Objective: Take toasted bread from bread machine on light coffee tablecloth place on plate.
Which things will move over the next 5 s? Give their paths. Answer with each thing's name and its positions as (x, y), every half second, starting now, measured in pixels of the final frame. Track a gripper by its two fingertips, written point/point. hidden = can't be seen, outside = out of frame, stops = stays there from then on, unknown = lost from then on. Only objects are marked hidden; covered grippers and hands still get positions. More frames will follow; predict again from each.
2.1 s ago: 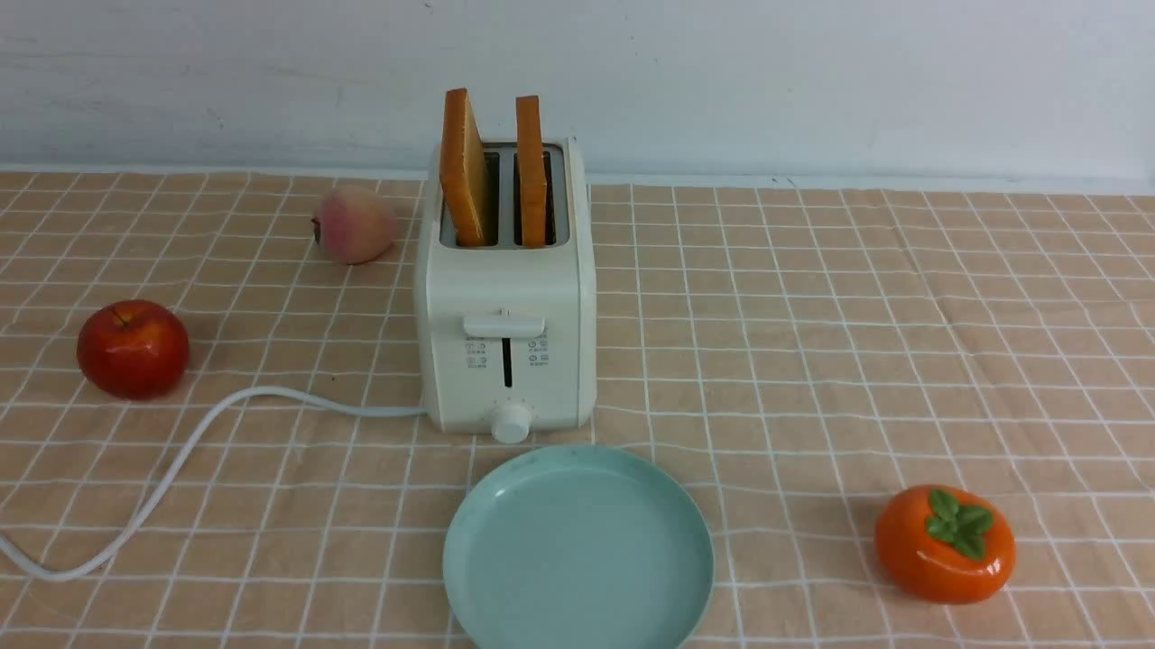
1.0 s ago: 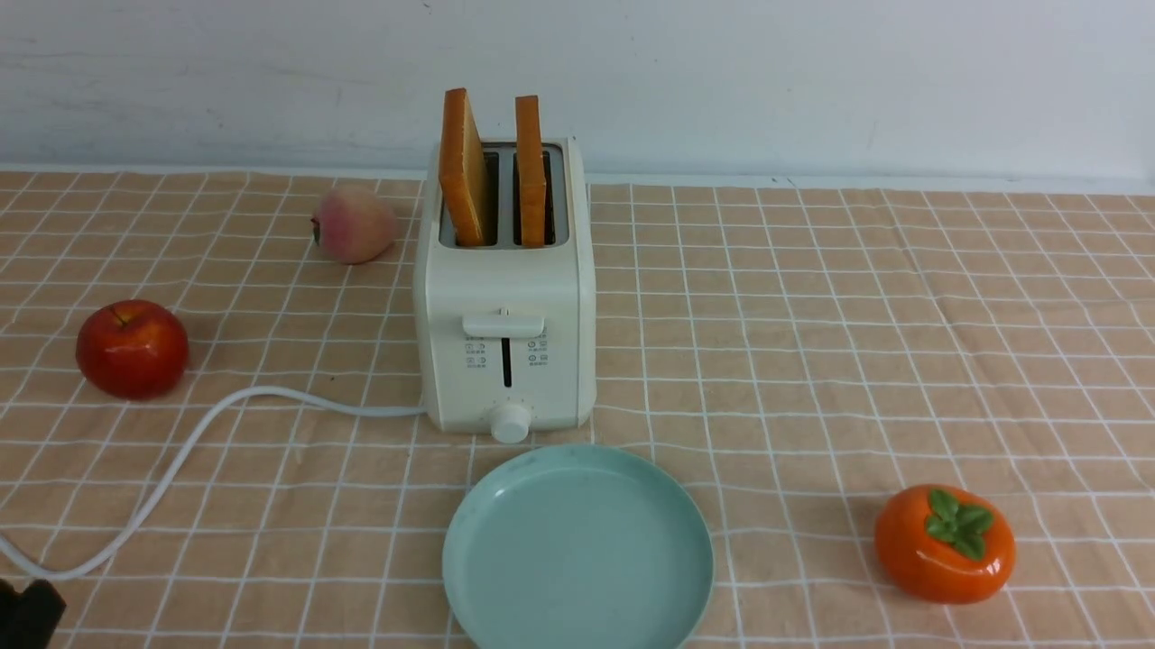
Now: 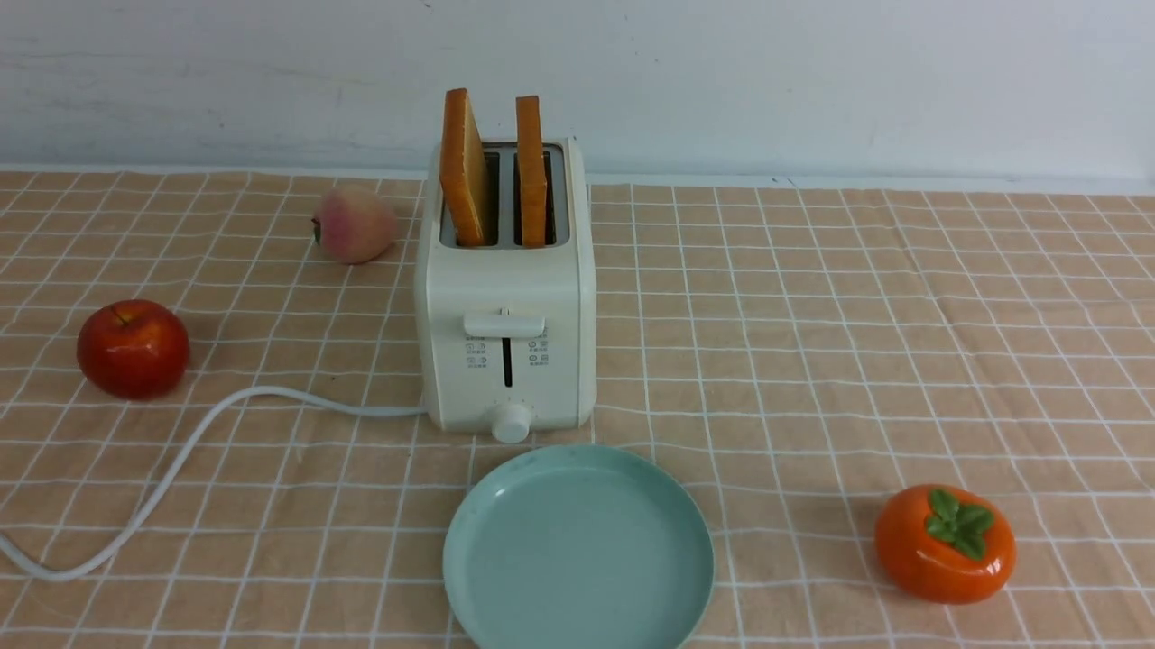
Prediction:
toasted bread slice: (532, 178) (532, 178) (532, 178) (532, 178) (532, 178) hidden (734, 330) (586, 499) (566, 552) (585, 559) (585, 559)
robot's left gripper: outside outside (77, 445)/(133, 424) (87, 453)/(142, 431) (86, 454)/(142, 433) (85, 456)/(141, 434) (82, 466)/(138, 444) (93, 464)/(149, 442) (103, 446)/(157, 423) (292, 242)/(336, 227) (395, 165)/(470, 155)
robot's right gripper: outside outside (802, 210)/(834, 222) (524, 146)/(594, 144) (517, 192)/(558, 187) outside (793, 173)/(815, 164) (575, 492)/(593, 493) (582, 502)/(635, 493) (733, 280)/(808, 228) (824, 245)/(865, 213)

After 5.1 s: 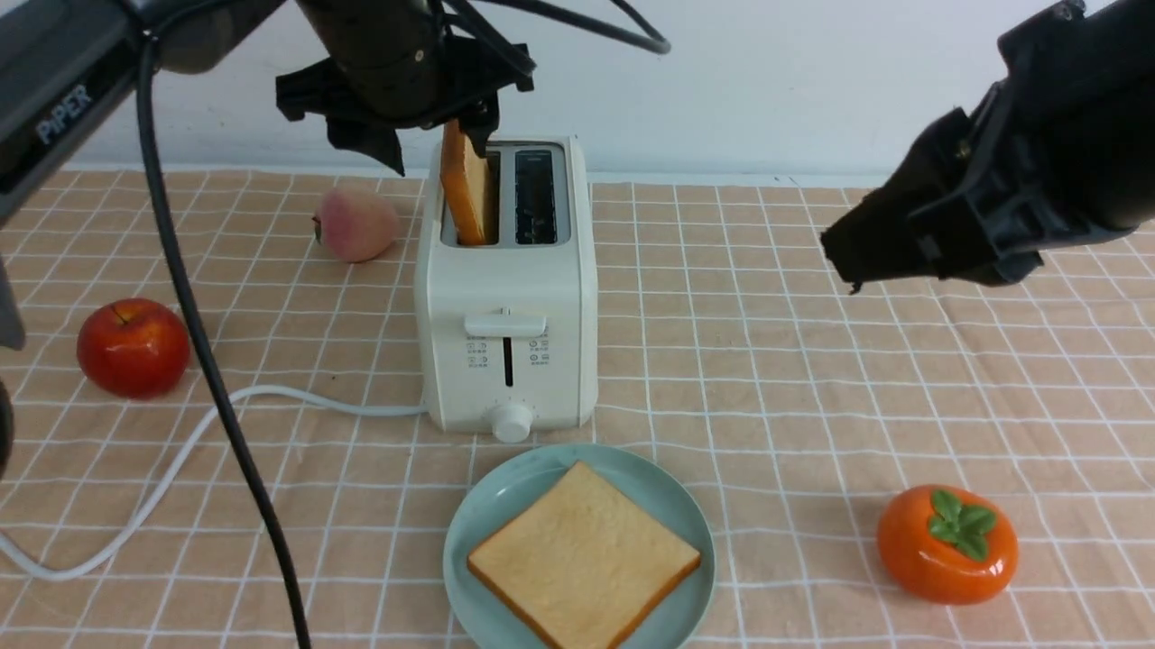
toasted bread slice: (585, 559) (585, 559) (585, 559) (595, 560) (608, 561) stops
toasted bread slice: (466, 175) (419, 83) (484, 120) (575, 332) (609, 528) (604, 533) (599, 539) stops
light blue plate: (579, 553) (579, 553) (579, 553) (589, 553) (603, 552) stops
robot's left gripper: (403, 157)/(478, 146) (439, 123)/(453, 121) outside (561, 463)/(574, 464) (498, 515)/(550, 509) (262, 317)/(364, 322) outside outside outside outside outside
robot's right gripper: (830, 259)/(867, 229) (830, 304)/(865, 275) (833, 303)/(867, 274) (836, 299)/(871, 270) (836, 299)/(871, 270) (844, 220)/(883, 204) outside (1063, 524)/(1063, 524) (1033, 586)/(1035, 585) stops

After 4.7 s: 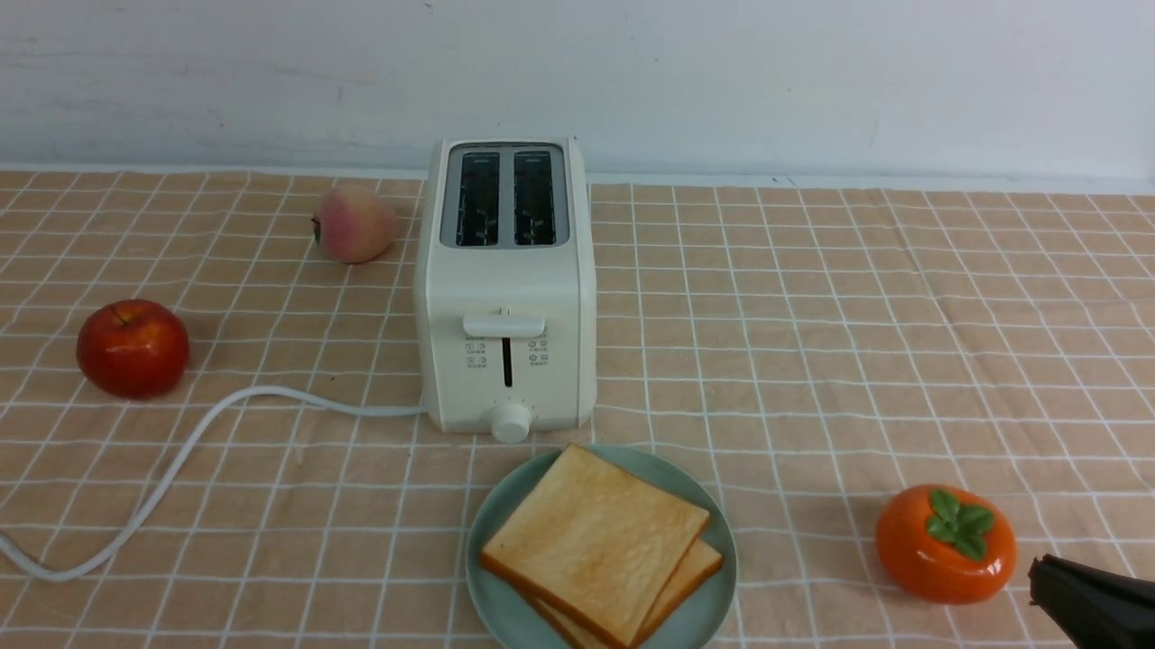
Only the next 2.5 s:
robot's right gripper: (1033, 586)/(1036, 584) (1032, 586)/(1037, 583) (1030, 587)/(1038, 582) (1029, 588)/(1039, 581) (1107, 570)/(1123, 562) outside

